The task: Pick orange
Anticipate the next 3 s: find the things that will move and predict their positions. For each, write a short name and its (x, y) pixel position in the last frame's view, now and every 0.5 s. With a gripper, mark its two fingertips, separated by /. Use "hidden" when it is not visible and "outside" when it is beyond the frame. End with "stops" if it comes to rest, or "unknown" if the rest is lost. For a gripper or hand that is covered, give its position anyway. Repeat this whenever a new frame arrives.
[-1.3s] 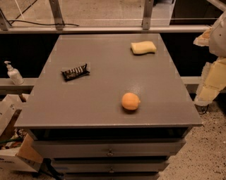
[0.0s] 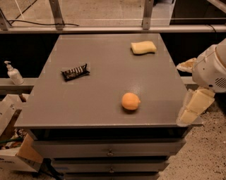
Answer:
orange: (131, 101) (131, 101) (131, 101) (131, 101) (127, 98) (121, 92) (116, 87)
robot gripper: (177, 67)/(181, 124) (160, 76)/(164, 130) (145, 81)/(149, 130) (135, 82)/(136, 124) (126, 82)/(127, 115) (119, 81)/(119, 105) (112, 80)/(111, 96)

